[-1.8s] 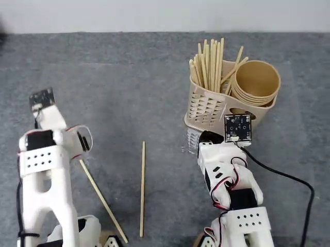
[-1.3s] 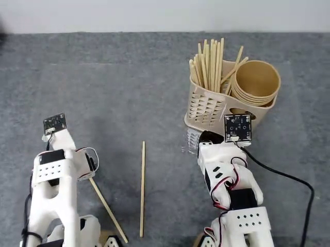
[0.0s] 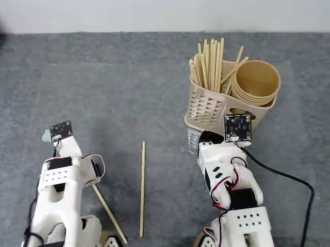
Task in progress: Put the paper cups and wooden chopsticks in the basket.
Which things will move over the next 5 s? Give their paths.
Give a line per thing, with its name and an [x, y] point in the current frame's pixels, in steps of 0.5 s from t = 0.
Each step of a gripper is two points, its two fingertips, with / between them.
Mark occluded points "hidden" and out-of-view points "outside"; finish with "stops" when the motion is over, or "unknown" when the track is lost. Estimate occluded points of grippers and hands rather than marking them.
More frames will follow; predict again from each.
wooden chopstick: [104, 201] [104, 201] [104, 201] [105, 189] [106, 177] [108, 165] [133, 105] [165, 42] [195, 45] [204, 66] [205, 80]
left gripper: [81, 170]/[87, 168] [81, 170]/[87, 168] [82, 170]/[87, 168] [86, 156]/[91, 154] [89, 142]/[95, 140] [93, 128]/[98, 126] [113, 68]/[119, 65] [143, 10]/[149, 7] [174, 10]/[180, 7] [194, 30]/[201, 28] [169, 37]/[189, 35]

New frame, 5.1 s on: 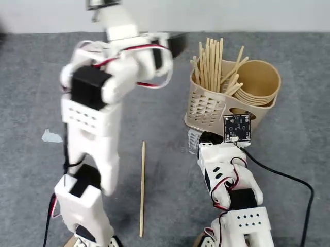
wooden chopstick: [142, 189] [142, 189] [142, 189] [142, 189] [142, 189] [142, 189] [142, 189] [151, 185] [170, 152] [203, 77] [231, 46]
left gripper: [162, 37]/[185, 35] [132, 73]/[151, 70] [102, 109]/[118, 104] [73, 146]/[85, 138] [79, 159]/[91, 153] [78, 170]/[90, 165] stops
right gripper: [204, 132]/[210, 133] [197, 139]/[204, 139] [190, 145]/[197, 145] [183, 152]/[190, 151] [159, 158]/[170, 153] [140, 155]/[152, 149] [141, 153]/[147, 151] [142, 149]/[148, 147] [160, 114]/[166, 112] [203, 34]/[211, 33] [239, 1]/[247, 1]

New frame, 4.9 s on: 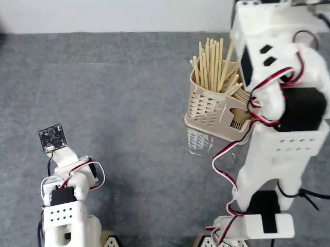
wooden chopstick: [232, 45] [228, 47] [225, 54] [224, 70] [222, 83] stops
left gripper: [78, 170]/[90, 165] [78, 170]/[90, 165] [78, 170]/[90, 165] [78, 170]/[90, 165] [82, 167]/[93, 162] [95, 153]/[106, 151] [96, 147]/[106, 144] [107, 148]/[113, 145] [108, 162]/[114, 160] [108, 165]/[114, 164] [108, 169]/[114, 168]
right gripper: [240, 1]/[248, 1] [234, 3]/[242, 2] [229, 15]/[237, 15] [225, 44]/[233, 44] [217, 95]/[226, 95] [209, 136]/[217, 137] [208, 140]/[214, 142] [207, 145]/[213, 147] [206, 169]/[212, 170] [209, 175]/[215, 175] [211, 181]/[218, 181]

